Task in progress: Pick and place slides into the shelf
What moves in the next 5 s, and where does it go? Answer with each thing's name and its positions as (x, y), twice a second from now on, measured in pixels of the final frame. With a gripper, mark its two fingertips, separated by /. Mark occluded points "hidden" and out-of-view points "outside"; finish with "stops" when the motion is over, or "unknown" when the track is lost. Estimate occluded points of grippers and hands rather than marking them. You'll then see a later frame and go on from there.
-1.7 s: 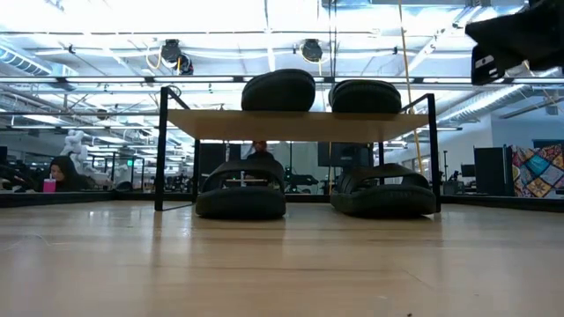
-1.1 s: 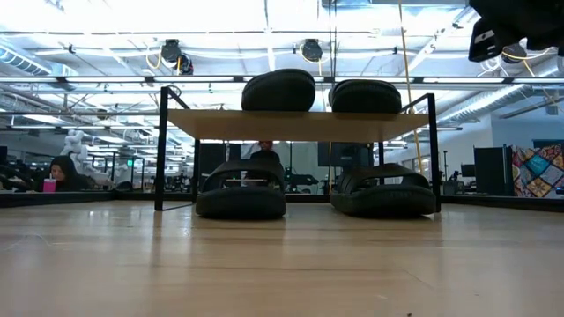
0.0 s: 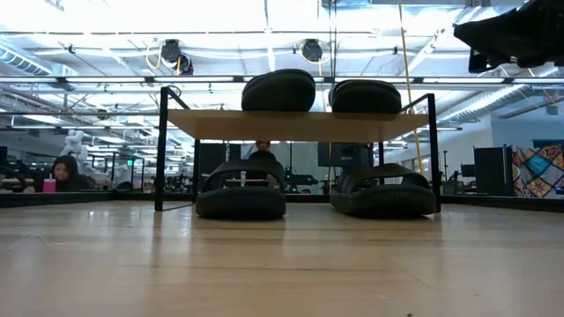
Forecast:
robot's left gripper: outside (206, 17)/(206, 17) (174, 35)/(174, 35) (171, 65)/(171, 65) (172, 65)/(171, 65) (172, 65)/(172, 65) (171, 68)/(171, 68) (163, 88)/(163, 88) (174, 103)/(174, 103) (184, 105)/(184, 105) (185, 109)/(185, 109)
robot's right gripper: (454, 37)/(454, 37) (432, 8)/(432, 8) (423, 54)/(423, 54) (416, 66)/(416, 66) (420, 65)/(420, 65) (413, 61)/(413, 61) (429, 95)/(429, 95) (431, 100)/(431, 100) (429, 110)/(429, 110) (427, 112)/(427, 112) (426, 107)/(426, 107)

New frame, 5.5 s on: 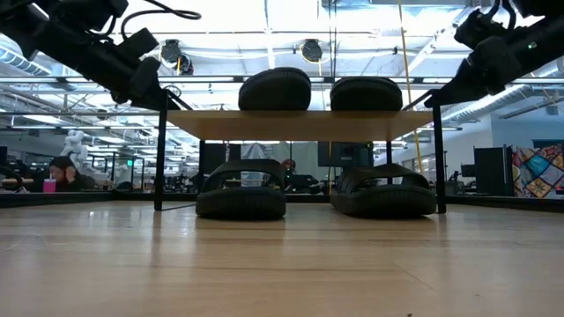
robot's left gripper: (182, 110)/(182, 110) (175, 96)/(175, 96) (191, 19)/(191, 19) (148, 9)/(148, 9) (132, 39)/(132, 39) (121, 47)/(121, 47) (125, 68)/(125, 68) (128, 74)/(128, 74) stops
robot's right gripper: (426, 110)/(426, 110) (427, 94)/(427, 94) (432, 20)/(432, 20) (442, 37)/(442, 37) (446, 43)/(446, 43) (458, 49)/(458, 49) (453, 56)/(453, 56) (448, 67)/(448, 67) (445, 74)/(445, 74) stops

